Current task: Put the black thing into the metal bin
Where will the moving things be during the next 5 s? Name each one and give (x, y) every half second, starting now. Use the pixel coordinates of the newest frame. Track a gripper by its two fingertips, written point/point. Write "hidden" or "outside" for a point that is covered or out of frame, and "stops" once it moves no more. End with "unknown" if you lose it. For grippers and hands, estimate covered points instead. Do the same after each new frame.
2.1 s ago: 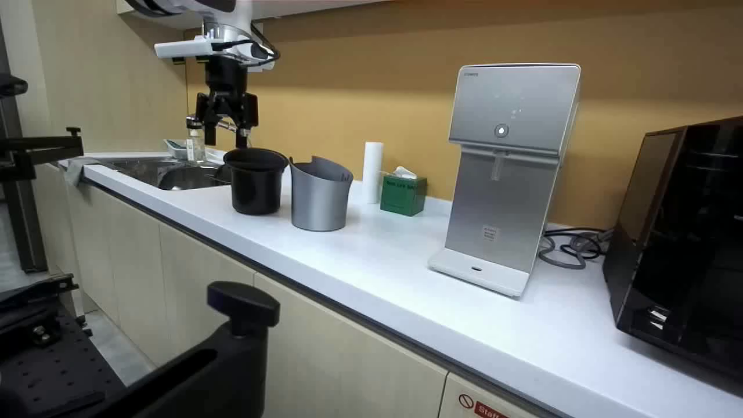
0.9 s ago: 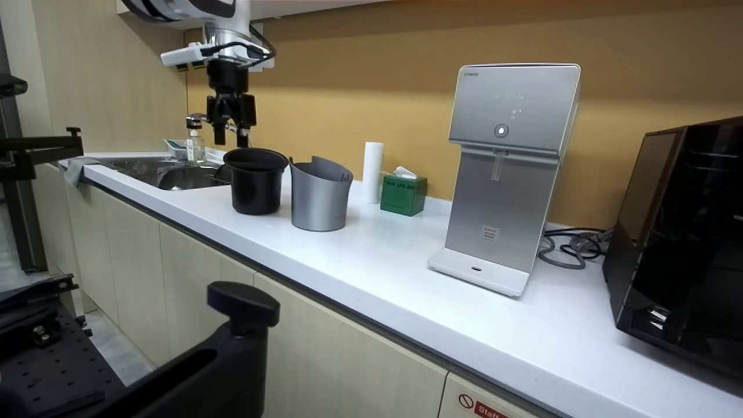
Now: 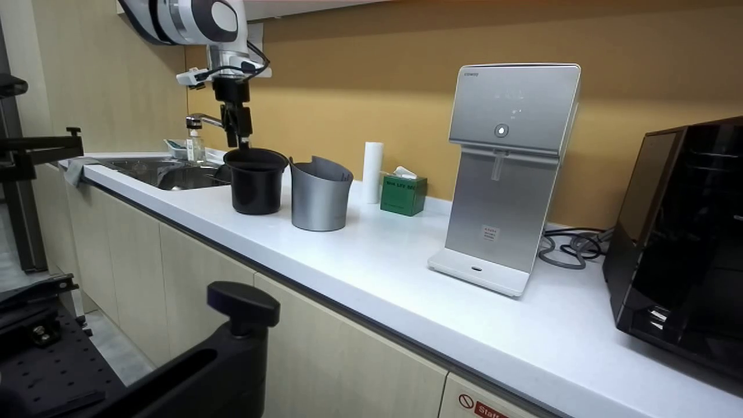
black plastic bin liner: (255, 181) (255, 181) (255, 181) (255, 181) (255, 181) (253, 181) (250, 180) (247, 171) (244, 145) (240, 119) (247, 103)
gripper: (245, 151)/(234, 146) (252, 155)/(247, 148) (260, 162)/(260, 156) (264, 168)/(265, 163) (261, 174)/(263, 168) (262, 178)/(263, 173) (260, 180)/(261, 179) (250, 173)/(250, 173) (242, 142)/(241, 142) (236, 106)/(234, 106) (268, 105)/(265, 105)

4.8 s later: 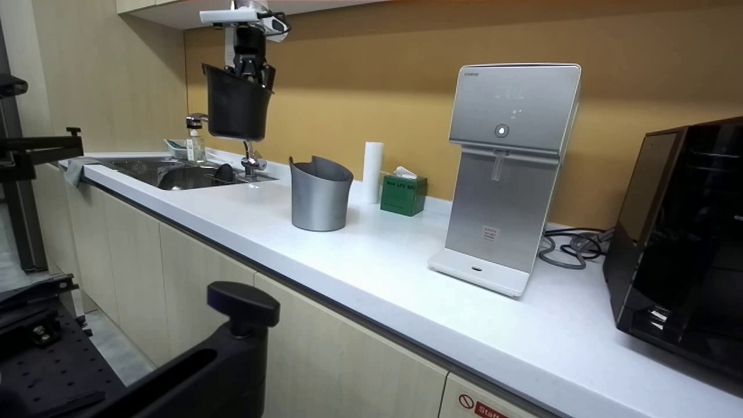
black plastic bin liner: (238, 103) (260, 102) (281, 101) (302, 100) (310, 109) (317, 117) (324, 125) (322, 134) (321, 140) (320, 146) (320, 155)
gripper: (252, 105)/(249, 105) (277, 103)/(274, 103) (290, 104)/(287, 104) (319, 98)/(316, 98) (333, 107)/(330, 107) (337, 119)/(334, 119) (337, 124)/(335, 124) (334, 133)/(332, 133) (333, 140)/(330, 139) (333, 146)/(331, 146) (333, 153)/(331, 153)

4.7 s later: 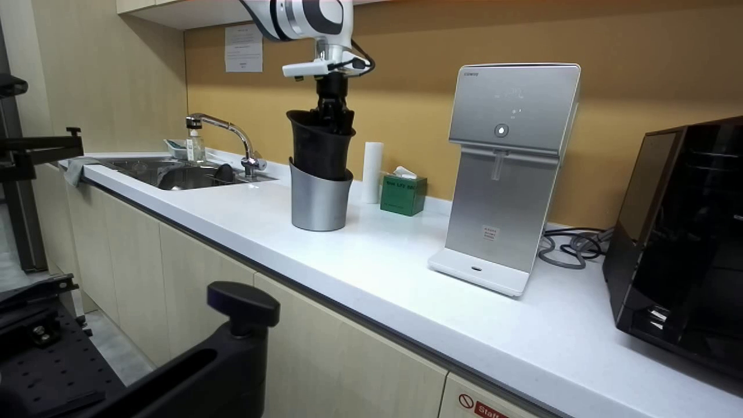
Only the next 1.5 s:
black plastic bin liner: (320, 147) (320, 159) (320, 171) (320, 182)
gripper: (333, 148)/(330, 148) (333, 156)/(331, 156) (332, 164)/(330, 164) (334, 169)/(324, 168)

